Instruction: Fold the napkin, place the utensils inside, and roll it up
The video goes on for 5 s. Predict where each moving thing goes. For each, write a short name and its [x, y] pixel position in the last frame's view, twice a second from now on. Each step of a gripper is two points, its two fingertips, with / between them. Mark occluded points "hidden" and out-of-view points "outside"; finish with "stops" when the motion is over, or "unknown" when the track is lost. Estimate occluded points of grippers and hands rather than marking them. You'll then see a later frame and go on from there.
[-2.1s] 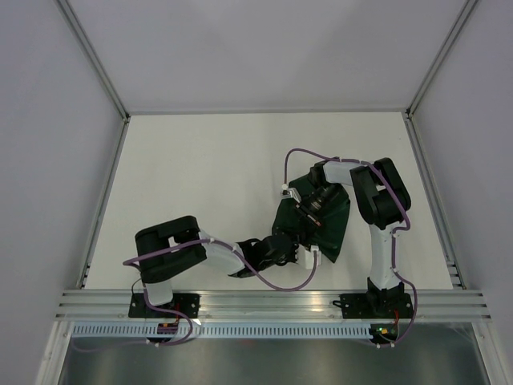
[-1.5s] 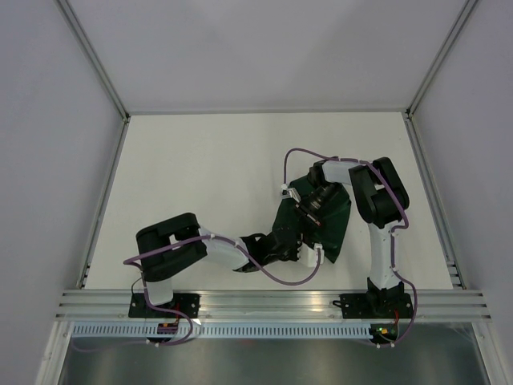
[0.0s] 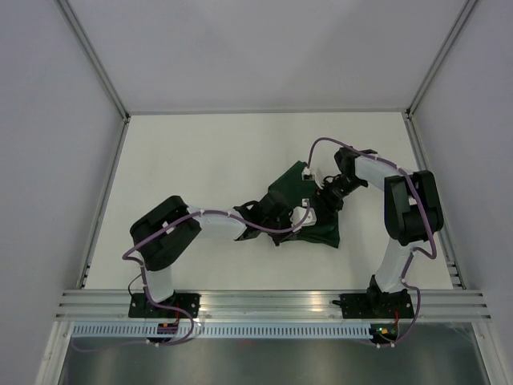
robot's left gripper: [296, 238]/[296, 238] [294, 234]/[294, 234] [295, 233]/[295, 233] [296, 234]/[296, 234] [296, 234]/[296, 234] [294, 234]/[295, 235] [291, 225]/[294, 227] [267, 194]/[274, 198] [275, 207]/[284, 217] [298, 233]/[303, 248] [303, 236]/[305, 252]
robot's right gripper: [317, 223]/[320, 215] [322, 215]/[325, 205] [311, 229]/[314, 214] [304, 243]/[304, 226] [303, 239]/[302, 222] [301, 236]/[300, 230] [302, 235]/[301, 231] [303, 238]/[302, 236] [306, 245]/[306, 244] [308, 247]/[308, 246] [309, 248]/[309, 247]

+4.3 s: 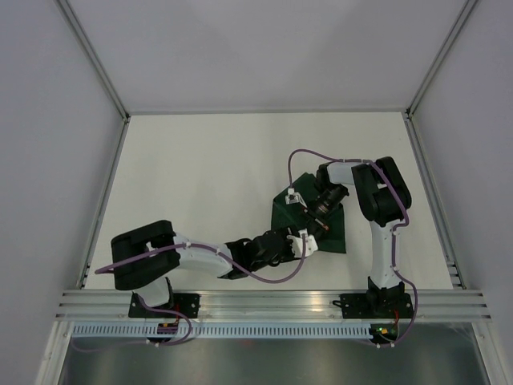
dark green napkin: [309, 216] [308, 216] [307, 216] [305, 217] [300, 217] [296, 217] [296, 220] [295, 221] [294, 222] [295, 222] [299, 222]
robot's left gripper: [295, 230]/[300, 244] [301, 236]/[304, 252] [307, 241]/[308, 251] [310, 248]/[310, 248] [306, 245]/[306, 245] [300, 241]/[300, 241] [300, 245]/[300, 245] [299, 247]/[299, 247] [288, 235]/[291, 240] [275, 213]/[280, 220] [290, 239]/[294, 252]
robot's right gripper: [308, 247]/[308, 246] [309, 248]/[309, 247] [309, 248]/[309, 247] [311, 248]/[311, 246] [317, 222]/[319, 214] [325, 227]/[329, 211] [309, 248]/[308, 228] [305, 248]/[305, 243] [302, 248]/[302, 246] stops

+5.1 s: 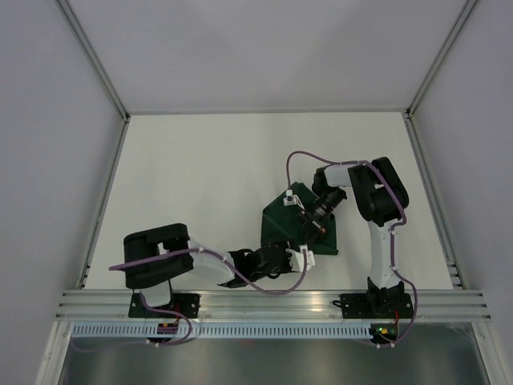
dark green napkin: [300, 221] [302, 221] [302, 221] [298, 221] [298, 221] [297, 225] [295, 227] [290, 227] stops
robot's left gripper: [291, 242]/[295, 256] [299, 238]/[302, 250] [303, 244]/[304, 248] [303, 244]/[303, 248] [301, 242]/[302, 245] [299, 247]/[299, 249] [298, 248]/[298, 250] [291, 240]/[293, 244] [264, 211]/[271, 216] [254, 199]/[262, 205] [282, 230]/[287, 241]
robot's right gripper: [304, 249]/[304, 249] [305, 250]/[305, 249] [307, 249]/[307, 248] [311, 231]/[312, 225] [319, 231]/[322, 218] [306, 253]/[306, 233] [302, 251]/[301, 245] [298, 249]/[298, 245] [295, 246]/[295, 243] stops

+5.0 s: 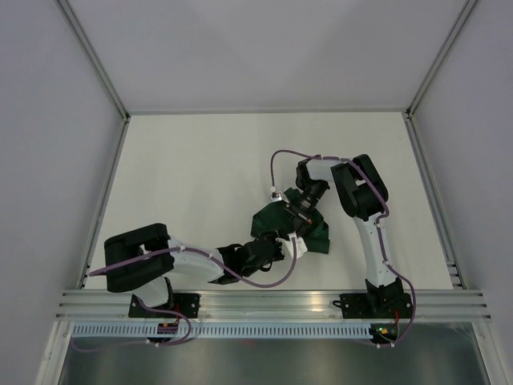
robot's left gripper: [282, 230]/[287, 241] [292, 234]/[296, 249] [294, 238]/[297, 245] [299, 241]/[299, 241] [299, 237]/[299, 237] [300, 234]/[300, 234] [298, 235]/[298, 235] [297, 239]/[297, 239] [292, 230]/[294, 233] [269, 195]/[275, 200] [270, 209]/[277, 217]
robot's right gripper: [295, 244]/[295, 244] [296, 245]/[297, 244] [297, 244]/[297, 244] [300, 241]/[301, 239] [312, 216]/[315, 208] [316, 229]/[320, 212] [306, 246]/[306, 225] [299, 244]/[299, 236] [297, 239]/[297, 236] stops

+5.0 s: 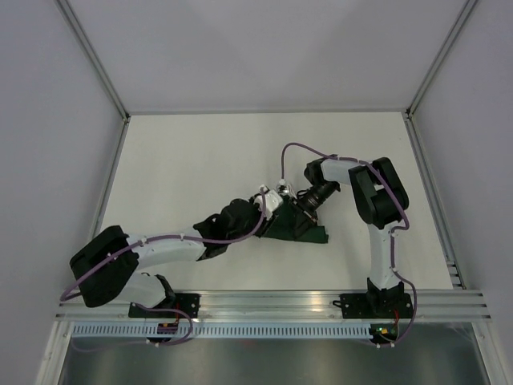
robot's left gripper: [270, 209]/[277, 218] [288, 233]/[294, 248] [293, 232]/[298, 246] [299, 240]/[299, 242] [299, 240]/[300, 241] [302, 235]/[302, 236] [300, 236]/[300, 236] [299, 237]/[300, 239] [286, 212]/[291, 217] [264, 201]/[272, 208] [287, 229]/[292, 241]
robot's right gripper: [295, 237]/[295, 236] [299, 243]/[299, 242] [299, 243]/[299, 242] [301, 242]/[301, 240] [308, 222]/[311, 213] [321, 222]/[328, 206] [305, 249]/[307, 228] [304, 240]/[305, 235] [306, 242]/[306, 238] [304, 234]/[304, 232] [304, 242]/[304, 241]

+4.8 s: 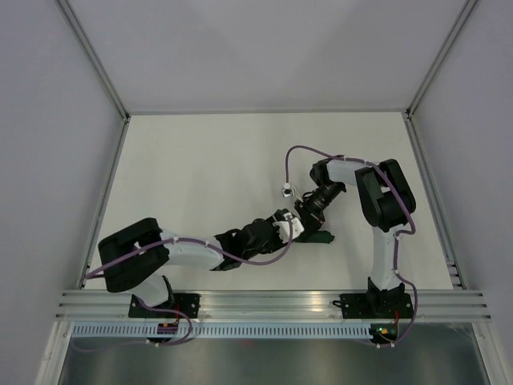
robot's left gripper: [281, 223]/[287, 234] [294, 232]/[298, 244] [299, 238]/[300, 241] [301, 236]/[301, 238] [302, 232]/[302, 234] [302, 231]/[302, 231] [302, 231]/[302, 231] [296, 222]/[299, 225] [274, 199]/[280, 204] [280, 216]/[287, 225] [296, 219]/[300, 231]
robot's right gripper: [303, 239]/[303, 238] [305, 244]/[305, 243] [307, 243]/[307, 242] [307, 233]/[310, 225] [323, 217]/[329, 204] [316, 240]/[320, 219] [306, 237]/[308, 221] [308, 233]/[308, 228] stops

